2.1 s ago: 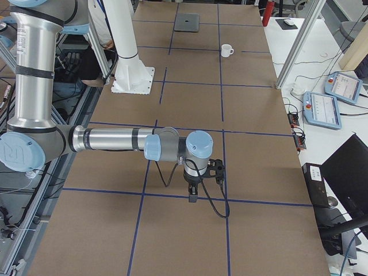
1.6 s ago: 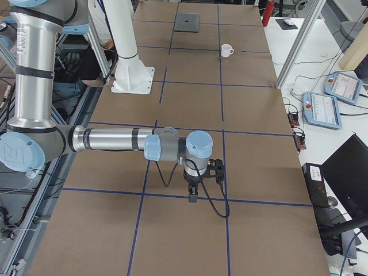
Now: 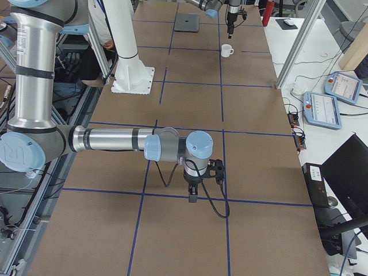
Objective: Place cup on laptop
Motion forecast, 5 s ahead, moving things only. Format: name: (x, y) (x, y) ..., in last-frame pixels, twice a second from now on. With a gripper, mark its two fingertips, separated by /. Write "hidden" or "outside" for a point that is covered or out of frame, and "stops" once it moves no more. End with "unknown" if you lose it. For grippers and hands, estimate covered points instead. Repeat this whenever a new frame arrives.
white cup: (227, 51) (227, 51) (227, 49) (227, 48) (228, 46) (218, 37) (206, 26) (194, 14) (189, 14) stops
right gripper: (230, 39)/(229, 35) (234, 48)/(233, 44) (234, 49)/(233, 46) (234, 49)/(233, 46) (233, 48)/(233, 47) (224, 40)/(224, 38) (212, 28)/(212, 26) (199, 17)/(199, 15) (195, 16)/(195, 14) (194, 17)/(194, 15) (193, 18)/(193, 16)

